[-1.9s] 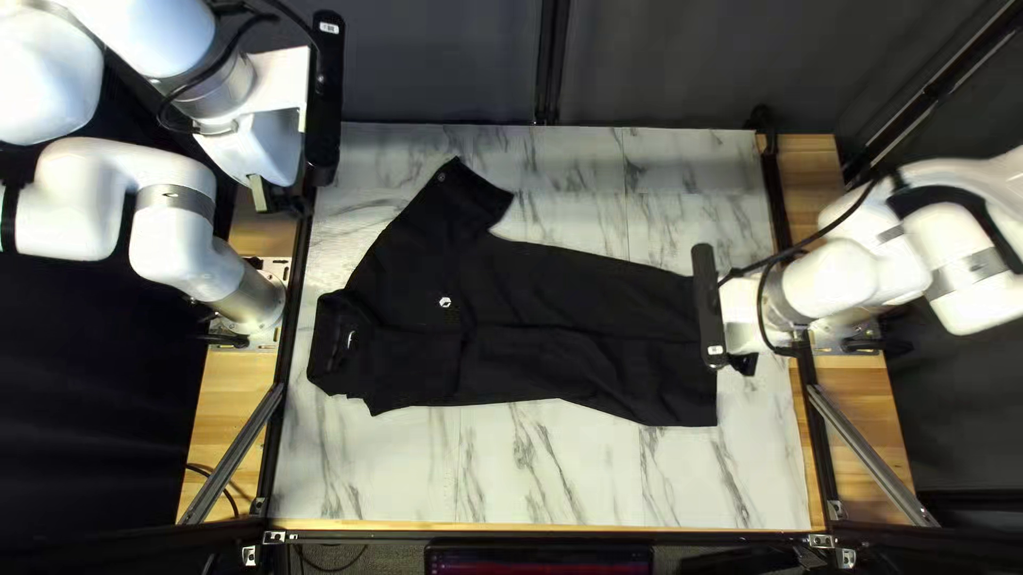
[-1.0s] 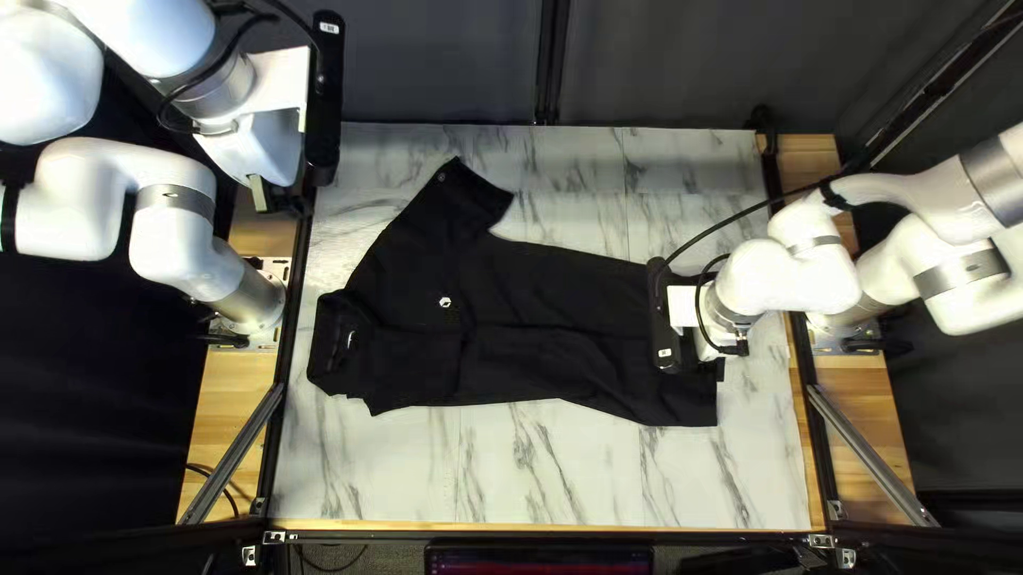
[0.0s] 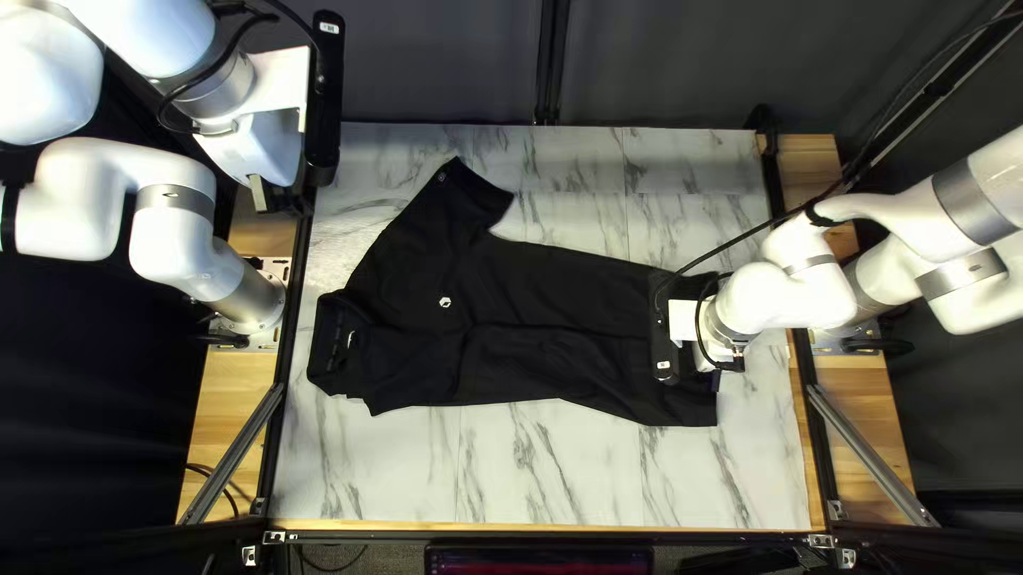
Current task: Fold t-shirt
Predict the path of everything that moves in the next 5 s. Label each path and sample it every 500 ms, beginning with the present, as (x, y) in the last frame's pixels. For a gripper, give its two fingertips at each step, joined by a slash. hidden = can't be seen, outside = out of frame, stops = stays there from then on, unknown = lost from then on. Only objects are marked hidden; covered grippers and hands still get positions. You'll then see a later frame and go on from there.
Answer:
right gripper: (671, 366)/(714, 366) (671, 366)/(714, 366) (692, 364)/(703, 364) (672, 366)/(711, 366) (682, 365)/(703, 365) (692, 371)/(700, 371) (700, 389)/(708, 390) (707, 408)/(715, 409) (715, 423)/(723, 424) (722, 437)/(733, 438) (706, 412)/(747, 419)

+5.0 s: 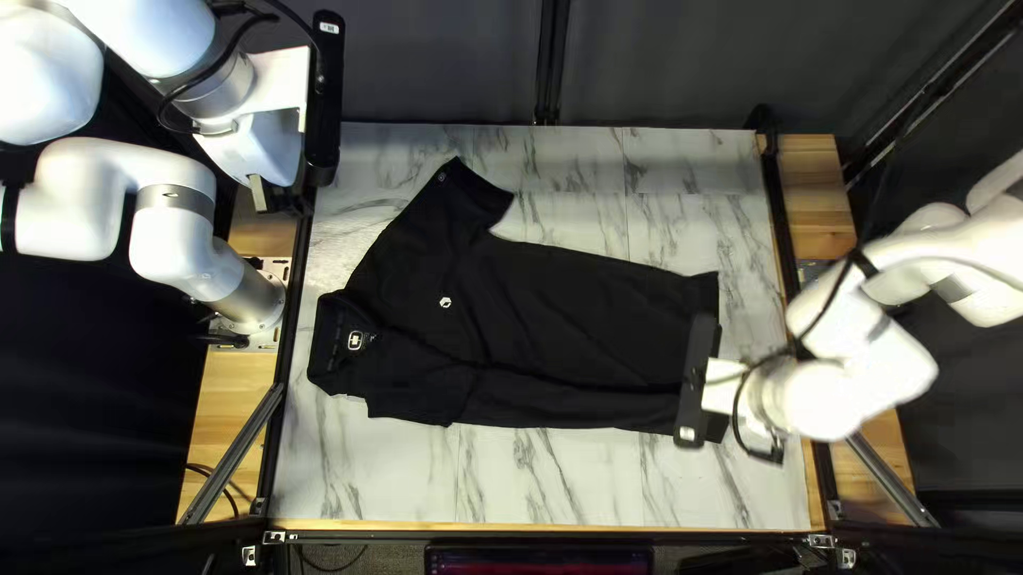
right gripper: (706, 414)/(748, 420) (696, 397)/(739, 403) (644, 395)/(687, 399) (596, 400)/(639, 401) (547, 405)/(590, 404) (533, 401)/(575, 399) (535, 395)/(561, 395) (539, 387)/(547, 387) (539, 369)/(547, 369) (534, 356)/(542, 356) (536, 375)/(543, 375)

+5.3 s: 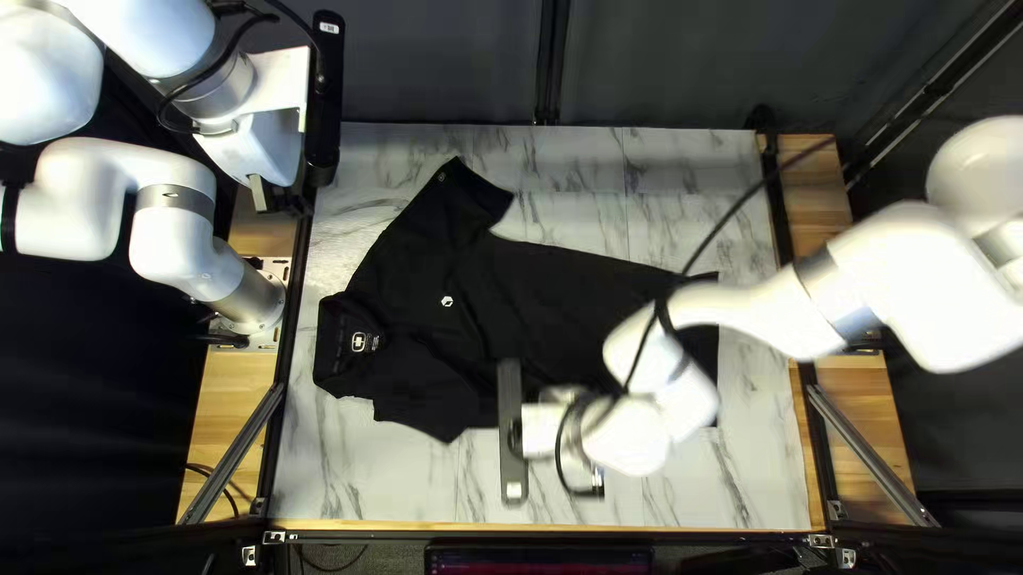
black polo shirt: (510, 323) (513, 337) (515, 343) (516, 345) (516, 345) (516, 345) (516, 345) (525, 357) (536, 371) stops
right gripper: (547, 398)/(555, 398) (532, 463)/(541, 463) (530, 468)/(562, 468) (555, 440)/(595, 432) (599, 391)/(636, 369) (601, 399)/(638, 375) (616, 396)/(628, 388) (632, 452)/(640, 448) (647, 514)/(656, 511) (665, 494)/(688, 491) (683, 474)/(719, 470)

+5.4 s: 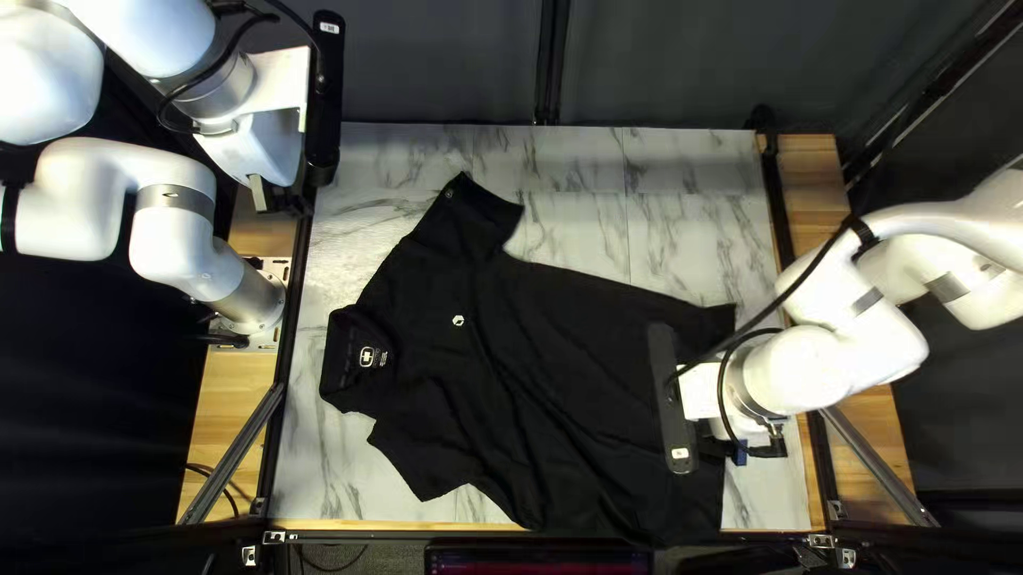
black polo shirt: (540, 377) (540, 377) (540, 377) (540, 377) (540, 377) (540, 377) (540, 377) (549, 357) (561, 327) (568, 309) (570, 306)
right gripper: (695, 460)/(742, 455) (717, 397)/(762, 394) (730, 343)/(773, 341) (714, 322)/(756, 322) (702, 333)/(743, 337) (707, 336)/(747, 340) (718, 327)/(736, 330) (723, 275)/(731, 277) (723, 205)/(731, 207) (720, 176)/(736, 178) (715, 200)/(749, 202)

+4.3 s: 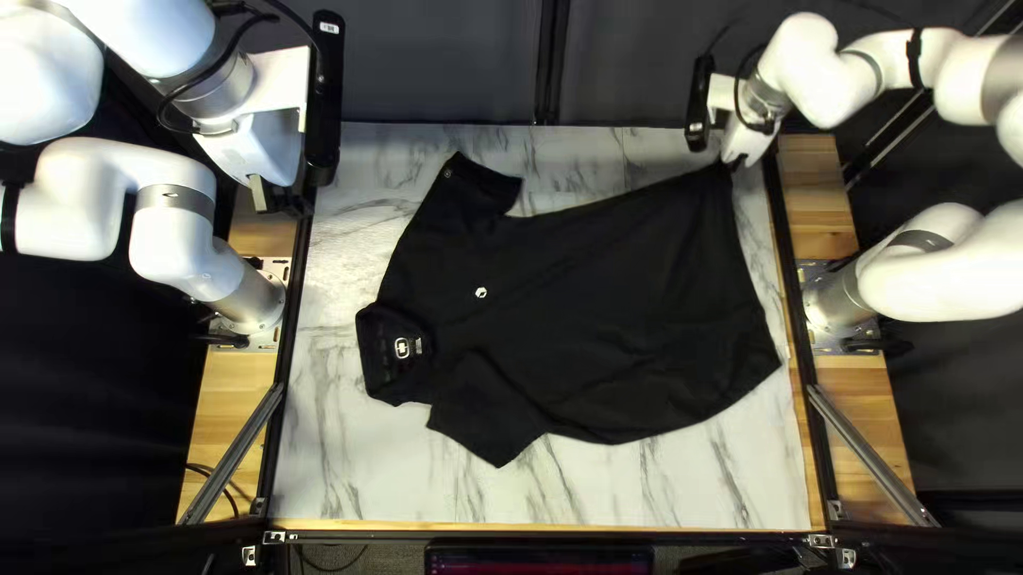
right gripper: (723, 166)/(731, 168) (717, 190)/(743, 191) (718, 225)/(759, 225) (732, 338)/(772, 332) (739, 390)/(779, 381) (749, 382)/(787, 373) (753, 380)/(793, 371) (764, 372)/(782, 368) (770, 379)/(778, 377) (757, 388)/(795, 378) (750, 379)/(788, 369)

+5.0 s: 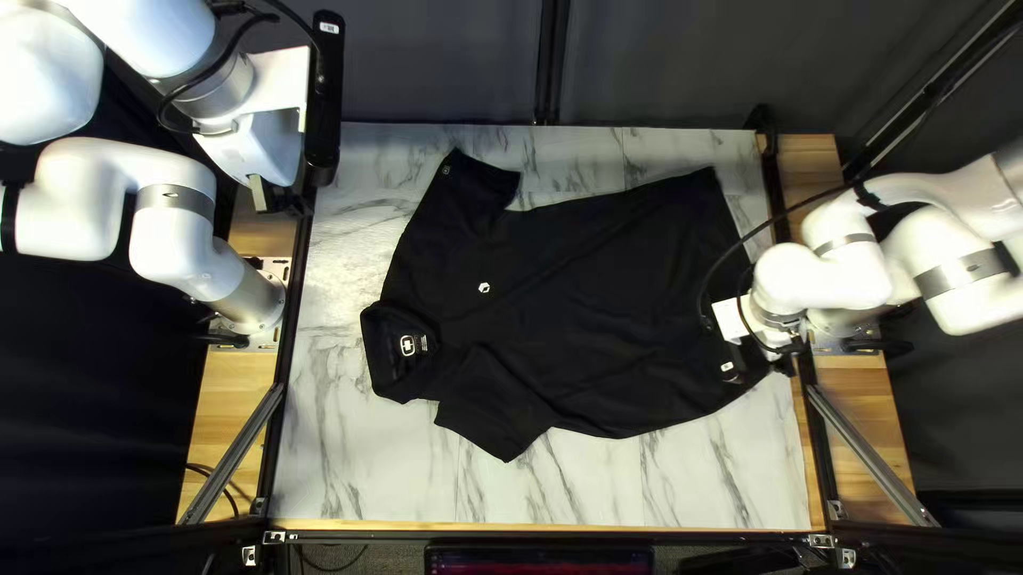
right gripper: (750, 379)/(788, 369) (761, 372)/(778, 368) (757, 374)/(778, 369) (749, 379)/(782, 370) (754, 375)/(777, 369) (760, 371)/(772, 368) (760, 372)/(773, 369) (754, 377)/(778, 371) (749, 382)/(782, 373) (762, 379)/(777, 375) (776, 379)/(784, 377)

